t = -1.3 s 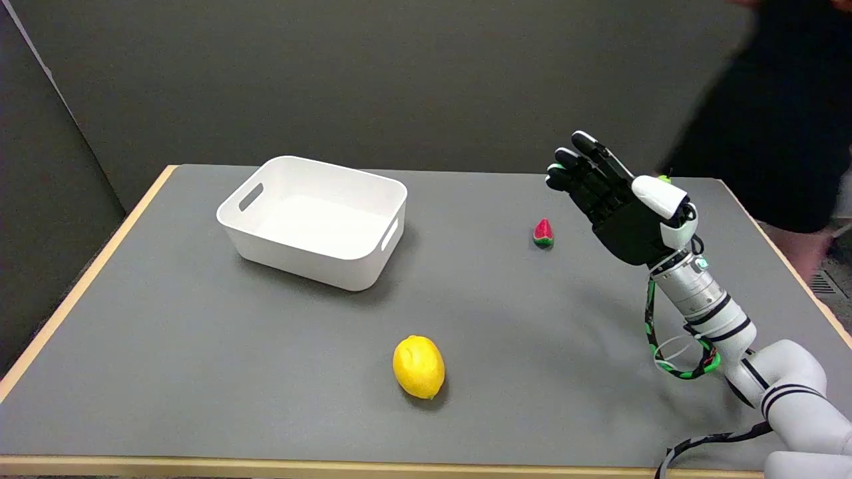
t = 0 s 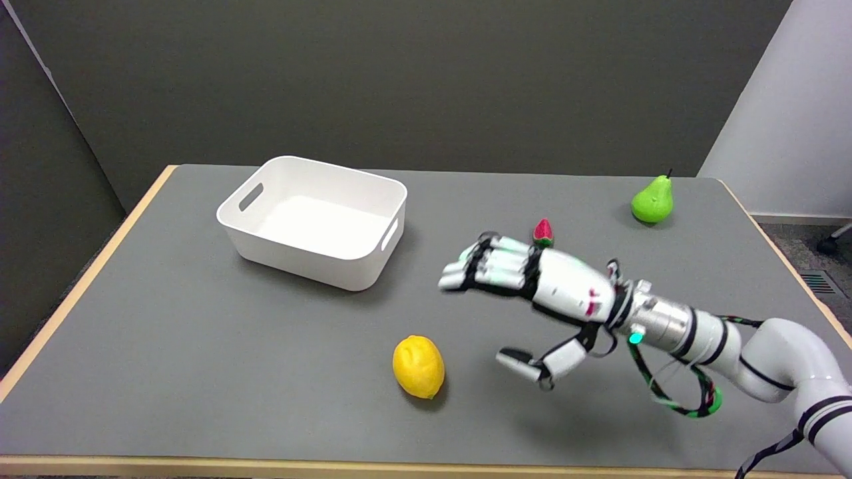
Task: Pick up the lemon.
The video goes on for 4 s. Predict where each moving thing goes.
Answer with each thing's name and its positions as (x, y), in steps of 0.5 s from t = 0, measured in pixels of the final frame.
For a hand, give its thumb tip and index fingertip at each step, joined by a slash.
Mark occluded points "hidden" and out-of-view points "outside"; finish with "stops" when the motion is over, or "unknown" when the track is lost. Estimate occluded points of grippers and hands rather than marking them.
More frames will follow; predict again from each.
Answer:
yellow lemon: (418, 367) (418, 367) (418, 367) (418, 367) (418, 367) (419, 369) (423, 372) (421, 360) (418, 350)
five-fingered robot hand: (501, 355)/(442, 283) (472, 375)/(409, 309) (442, 394)/(377, 335) (430, 408)/(366, 351) (423, 414)/(365, 364) (417, 412)/(370, 373) (413, 417)/(386, 381) (407, 406)/(387, 370) (402, 395)/(383, 361)

